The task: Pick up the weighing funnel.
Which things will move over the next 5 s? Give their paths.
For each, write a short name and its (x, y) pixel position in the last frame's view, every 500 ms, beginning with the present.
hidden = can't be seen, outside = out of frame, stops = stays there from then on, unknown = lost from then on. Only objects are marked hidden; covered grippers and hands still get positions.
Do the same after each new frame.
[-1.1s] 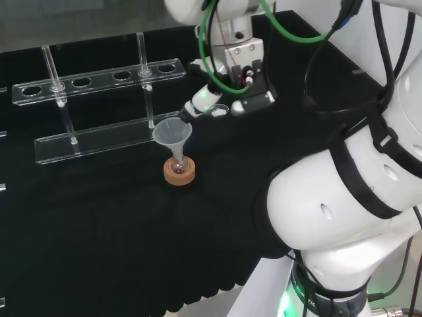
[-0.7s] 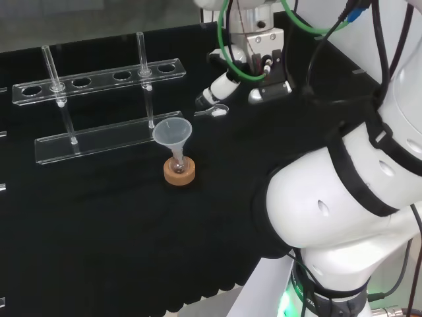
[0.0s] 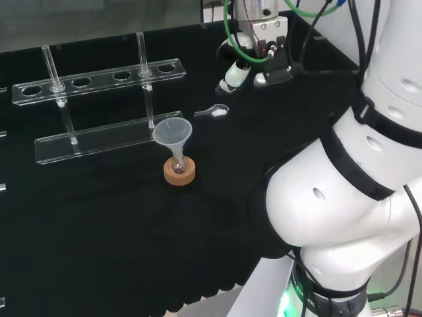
robot's hand: (227, 76) (226, 78) (222, 91) (221, 105) (220, 107) (222, 108) (225, 109) (225, 112) (223, 112) (221, 112) (219, 112)

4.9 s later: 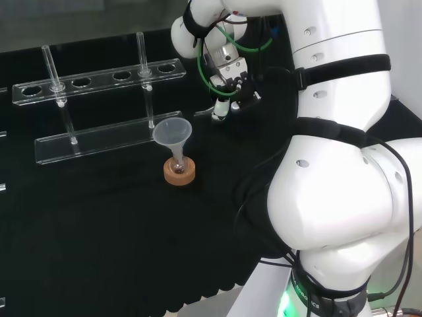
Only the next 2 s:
small glass weighing funnel with white powder: (214, 111) (212, 112) (217, 111) (225, 100) (238, 90)
robot's hand: (220, 113) (220, 112) (225, 112) (233, 99) (249, 89)

